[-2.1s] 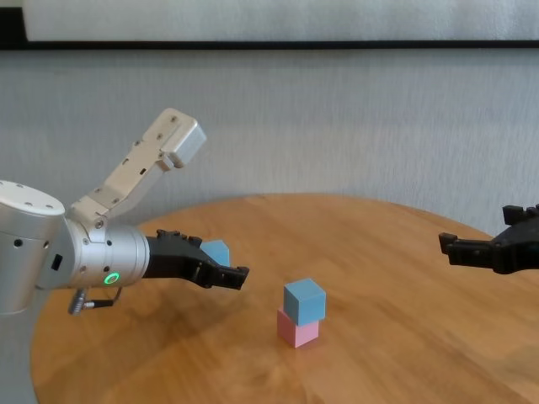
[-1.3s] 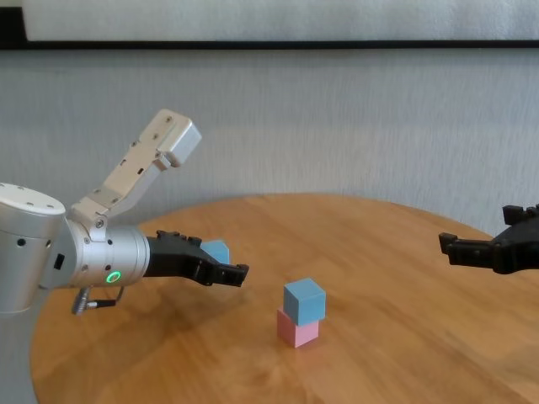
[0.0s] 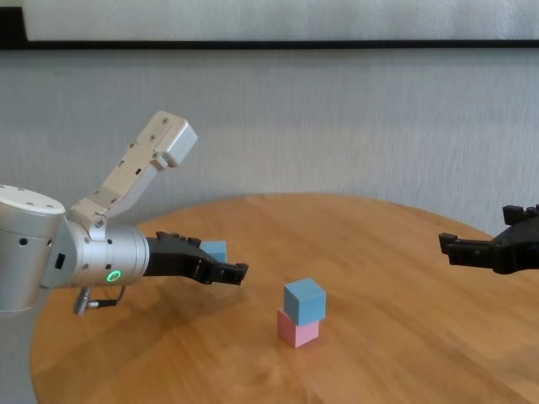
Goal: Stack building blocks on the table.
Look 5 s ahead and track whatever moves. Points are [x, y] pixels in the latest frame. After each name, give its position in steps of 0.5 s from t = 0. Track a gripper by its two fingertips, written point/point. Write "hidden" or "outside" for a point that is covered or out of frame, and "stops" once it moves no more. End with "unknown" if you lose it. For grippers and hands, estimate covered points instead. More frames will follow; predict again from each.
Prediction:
blue cube: [213, 258] [213, 258] [214, 257] [215, 257] [215, 257] [219, 257] [224, 256] [224, 251] [221, 245] [213, 231] [197, 194]
robot's left gripper: [193, 241]/[237, 264] [189, 238]/[233, 261] [187, 241]/[231, 264] [189, 242]/[232, 265] [193, 242]/[235, 264] [199, 243]/[233, 261] [204, 246]/[225, 258] [204, 247]/[221, 256] [200, 242]/[218, 251] [190, 223]/[208, 232] [174, 187]/[193, 197]

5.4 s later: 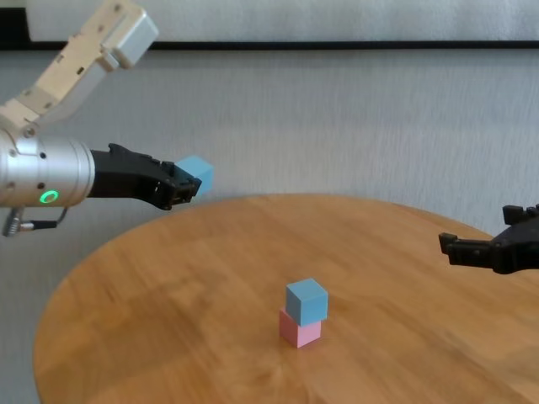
blue cube: [193, 177] [227, 176] [260, 175] [300, 205] [313, 245] [319, 254] [315, 254] [312, 257] [310, 261] [307, 264] [308, 268]
robot's left gripper: [174, 166]/[193, 178] [197, 153]/[215, 167] [234, 157]/[251, 173] [274, 189]/[291, 206] [291, 228]/[307, 246] [296, 238]/[312, 256] [295, 238]/[310, 255] [286, 244]/[301, 259] [284, 246]/[298, 262] [286, 249]/[300, 264] [288, 253]/[302, 268]

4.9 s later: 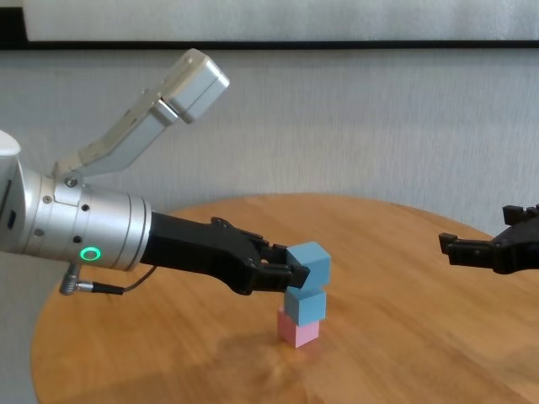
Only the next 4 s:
robot's left gripper: [288, 252]/[302, 267] [289, 256]/[303, 271] [289, 259]/[303, 274] [286, 262]/[300, 277] [284, 261]/[299, 276] [282, 250]/[304, 272] [255, 200]/[288, 234] [187, 161]/[223, 203] [171, 159]/[207, 203]

